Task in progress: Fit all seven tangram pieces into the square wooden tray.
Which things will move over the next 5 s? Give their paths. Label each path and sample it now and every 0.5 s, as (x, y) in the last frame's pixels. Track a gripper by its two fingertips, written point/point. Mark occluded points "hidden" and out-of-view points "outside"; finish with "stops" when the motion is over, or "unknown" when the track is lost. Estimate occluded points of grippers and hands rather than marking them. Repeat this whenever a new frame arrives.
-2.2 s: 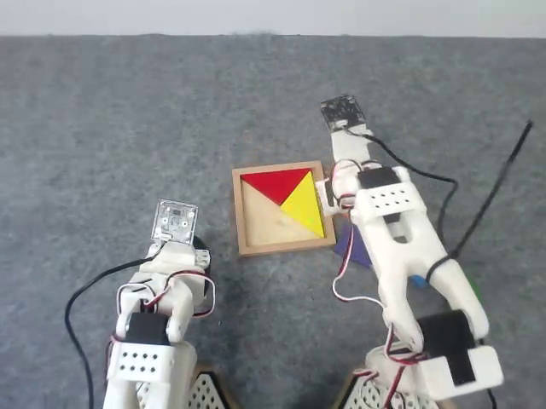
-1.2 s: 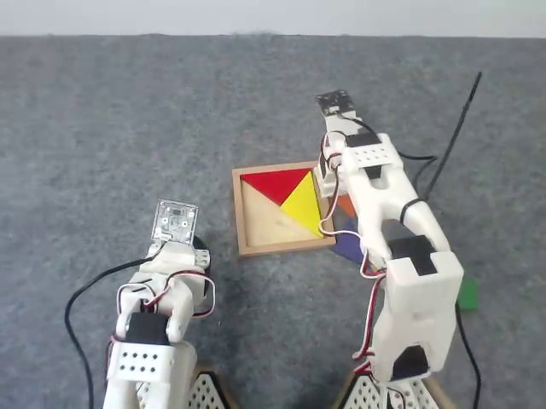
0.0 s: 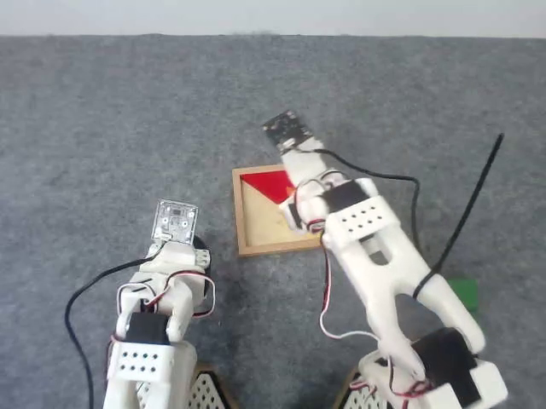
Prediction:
orange parallelogram: (302, 207) (292, 220) (292, 220) (292, 220) (292, 220) (289, 219) (281, 215) (272, 210) (261, 203) stops
right gripper: (293, 211)/(311, 199) (284, 226)/(300, 212) (284, 226)/(300, 212) (284, 226)/(300, 212) (284, 225)/(301, 213) (280, 223)/(298, 211) (272, 218)/(290, 206) (262, 212)/(280, 199) (251, 205)/(269, 192) (254, 189)/(274, 178) (282, 216)/(300, 203)

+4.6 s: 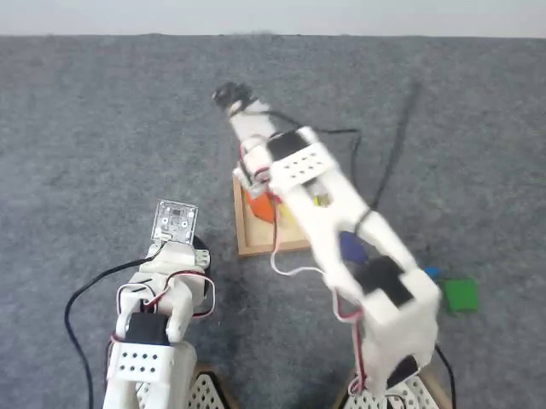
right gripper: (255, 186)/(276, 175) (288, 223)/(306, 210) (285, 231)/(301, 219) (266, 219)/(281, 207) (312, 222)/(329, 213) (377, 245)/(394, 237) (395, 262)/(412, 251) (389, 267)/(406, 255) (383, 272)/(400, 258) (381, 269)/(402, 262) (384, 259)/(406, 264)

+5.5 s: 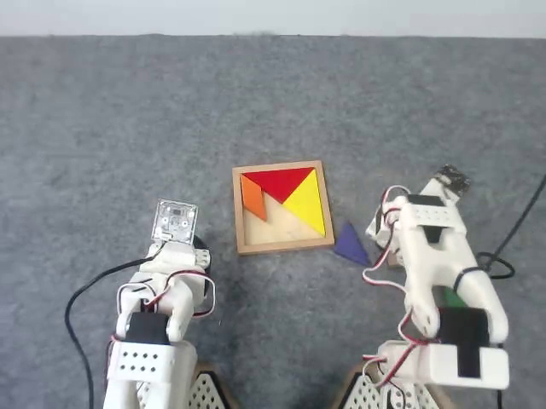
brown triangle: (398, 257) (404, 251) (404, 251) (404, 251) (404, 250) hidden hidden hidden (407, 239) (405, 239) (409, 235)
light blue triangle: hidden (438, 269) (438, 269) (440, 265) (441, 263) stops
right gripper: (389, 246)/(409, 262) (400, 232)/(421, 250) (398, 238)/(418, 256) (386, 246)/(413, 263) (390, 247)/(418, 253) (388, 245)/(419, 239) (388, 254)/(419, 248) (387, 262)/(420, 256) (391, 240)/(422, 240) (381, 240)/(414, 245) (388, 241)/(418, 252)

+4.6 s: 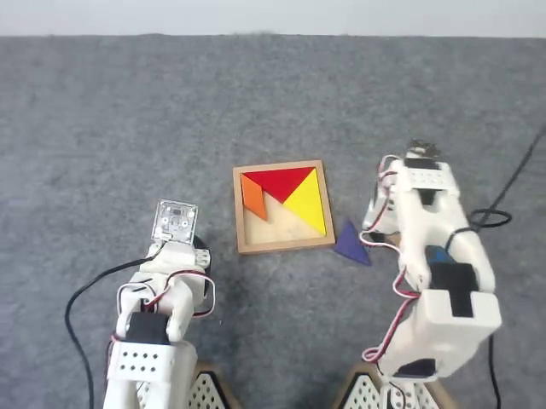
brown triangle: (404, 239) (410, 234) (418, 231) (415, 228) (417, 225) (419, 212) (418, 212) (418, 212) (418, 210) hidden (411, 213)
right gripper: (379, 240)/(412, 246) (390, 241)/(420, 254) (401, 232)/(427, 248) (407, 217)/(429, 239) (400, 222)/(426, 243) (412, 203)/(433, 223) (405, 204)/(430, 222) (401, 206)/(428, 222) (394, 213)/(419, 225) (378, 218)/(400, 219) (391, 215)/(419, 218)

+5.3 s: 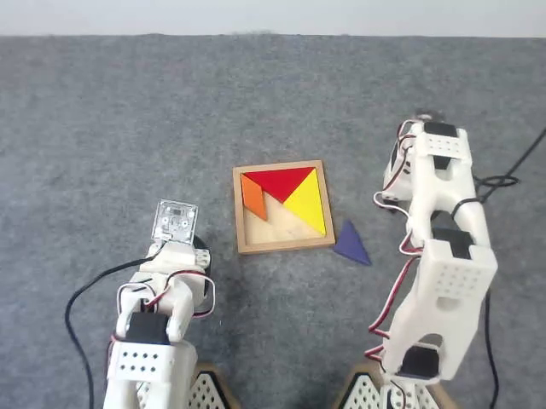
brown triangle: hidden (415, 210) (415, 210) hidden (417, 199) hidden hidden hidden hidden hidden (413, 208)
right gripper: (392, 211)/(421, 219) (400, 206)/(425, 220) (401, 204)/(426, 219) (396, 205)/(421, 216) (403, 195)/(427, 208) (390, 203)/(412, 213) (376, 214)/(395, 219) (387, 216)/(407, 218) (411, 215)/(438, 214) (402, 214)/(429, 218) (401, 202)/(425, 216)

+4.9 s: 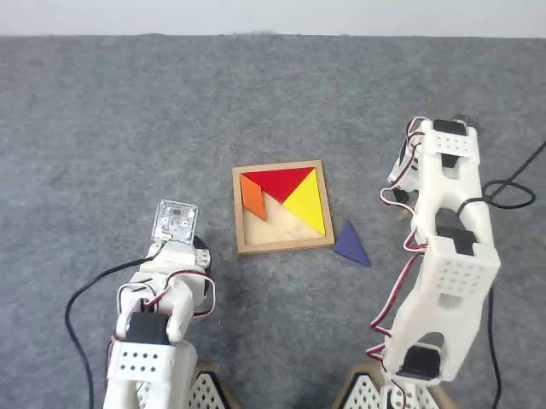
brown triangle: (413, 209) (415, 207) hidden hidden (423, 189) (416, 196) (405, 208) (394, 219) hidden hidden hidden
right gripper: (401, 202)/(425, 216) (401, 201)/(425, 216) (405, 194)/(422, 203) (408, 190)/(426, 201) (411, 185)/(429, 199) (405, 193)/(424, 206) (392, 209)/(411, 219) (380, 225)/(399, 231) (343, 225)/(361, 222) (322, 225)/(337, 215) (295, 224)/(311, 213)

